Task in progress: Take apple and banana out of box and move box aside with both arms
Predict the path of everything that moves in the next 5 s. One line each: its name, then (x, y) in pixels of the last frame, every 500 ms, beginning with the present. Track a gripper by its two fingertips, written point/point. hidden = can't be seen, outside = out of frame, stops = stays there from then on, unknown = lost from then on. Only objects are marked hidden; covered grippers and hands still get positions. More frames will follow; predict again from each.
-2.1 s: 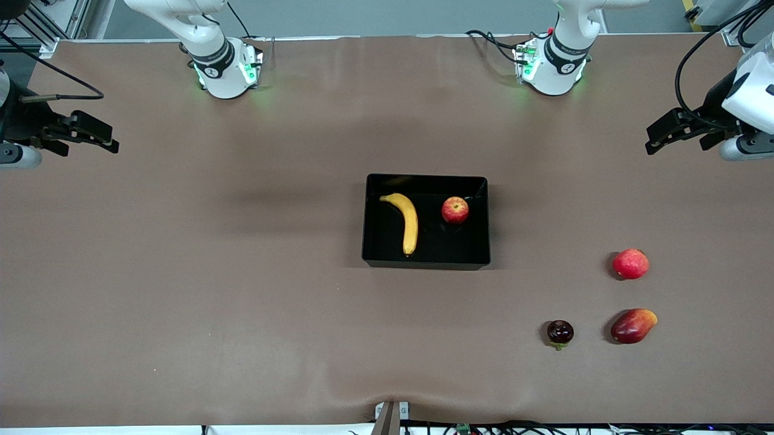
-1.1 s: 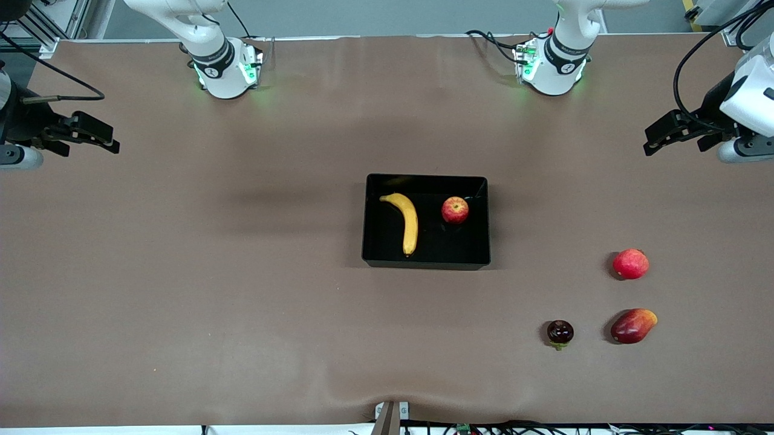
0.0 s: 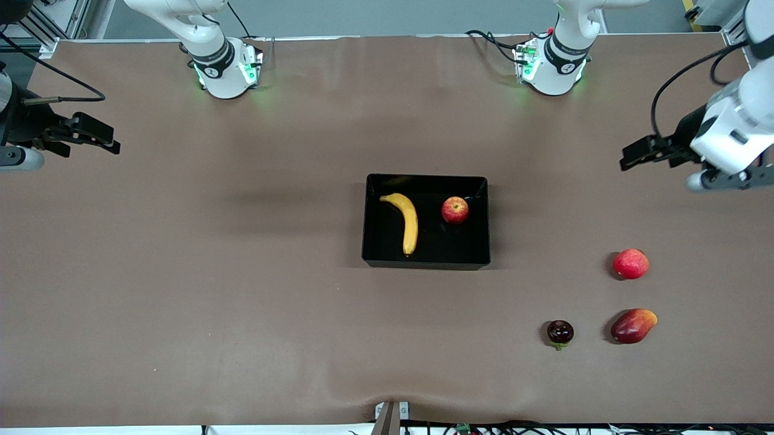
red apple: (455, 210) (455, 210) (455, 210) (455, 210) hidden hidden hidden (462, 211) (513, 221) (571, 231) (608, 243)
robot's left gripper: (622, 168)/(666, 165) (550, 198)/(588, 190) (484, 207)/(517, 193) (455, 213)/(487, 201) (443, 214)/(472, 200) (439, 217)/(467, 203) (439, 216)/(466, 203) (445, 217)/(468, 205) (471, 220)/(499, 207) (548, 238)/(579, 229) (598, 245)/(627, 240)
robot's right gripper: (71, 152)/(117, 150) (81, 158)/(126, 154) (107, 171)/(152, 168) (119, 174)/(163, 171) (121, 176)/(165, 173) (128, 179)/(172, 176) (130, 181)/(174, 178) (141, 190)/(184, 187) (150, 190)/(193, 188) stops

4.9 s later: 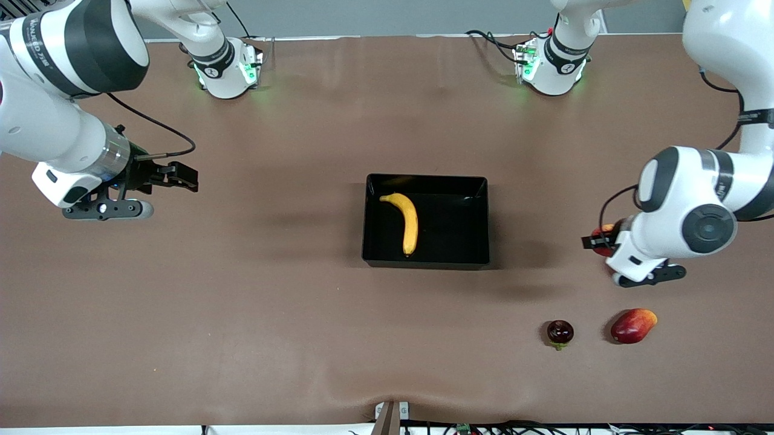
red apple: (605, 239) (618, 255) (609, 269) (599, 282) (595, 289) stops
red pomegranate: hidden (635, 267) (656, 274) hidden hidden (652, 272) stops
robot's left gripper: (590, 242)/(620, 236) (605, 253)/(633, 249) (595, 268)/(623, 266) (584, 282)/(610, 280) (581, 289)/(608, 288) (575, 288)/(609, 287) (540, 244)/(578, 244) (448, 219)/(483, 223) (403, 207)/(434, 211) (392, 210)/(422, 212) (392, 214)/(409, 215)

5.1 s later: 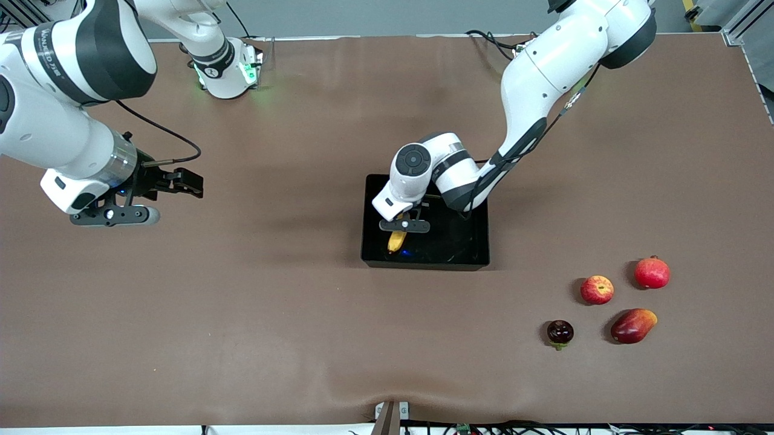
yellow banana: (398, 219) (400, 222) (405, 223) (426, 224) (486, 219) (549, 217) (589, 216) (613, 216) (618, 222) (608, 230) (605, 236)
black box: (426, 222) (426, 222) (426, 223) (426, 224) (426, 224) (426, 224) (426, 224) (426, 224) (426, 224) (418, 224) (353, 231)
robot's left gripper: (394, 214)/(408, 215) (406, 218)/(408, 218) (408, 218)/(410, 218) (424, 219)/(427, 218) (492, 215)/(495, 214) (559, 214)/(562, 214) (590, 209)/(593, 209) (610, 210)/(612, 210) (611, 216)/(612, 215) (599, 225)/(601, 223) (600, 232)/(601, 230)
robot's right gripper: (157, 196)/(199, 193) (157, 196)/(200, 194) (158, 196)/(200, 194) (166, 199)/(208, 196) (223, 217)/(263, 212) (292, 218)/(328, 215) (333, 223)/(367, 220) (351, 222)/(383, 221) (361, 223)/(374, 223) (366, 225)/(367, 225) (326, 226)/(327, 226)

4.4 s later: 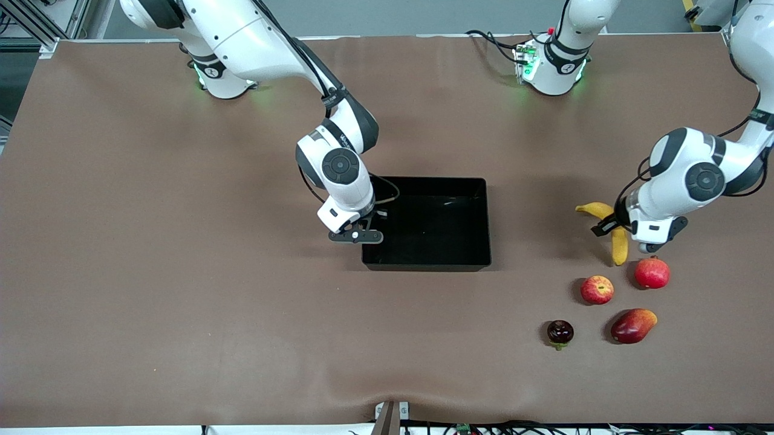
yellow banana: (608, 230) (606, 235) (603, 241) stops
black box: (427, 224) (362, 230) (298, 236) (220, 244) (172, 245) (170, 256) (166, 263) stops
robot's left gripper: (602, 224)/(604, 223) (600, 231)/(602, 229) (597, 236)/(598, 234) (594, 247)/(606, 232) (579, 252)/(596, 228) (580, 252)/(606, 231) (623, 242)/(658, 223) (671, 220)/(716, 205) (672, 210)/(722, 202) (671, 199)/(723, 188) (700, 175)/(753, 164)
robot's right gripper: (366, 225)/(367, 225) (335, 225)/(336, 225) (253, 232)/(254, 232) (157, 237)/(158, 238) (115, 246)/(116, 246) (119, 255)/(120, 255) (117, 261)/(118, 261) (95, 265)/(118, 266) (62, 248)/(98, 247) (86, 218)/(125, 220) (65, 172)/(110, 172)

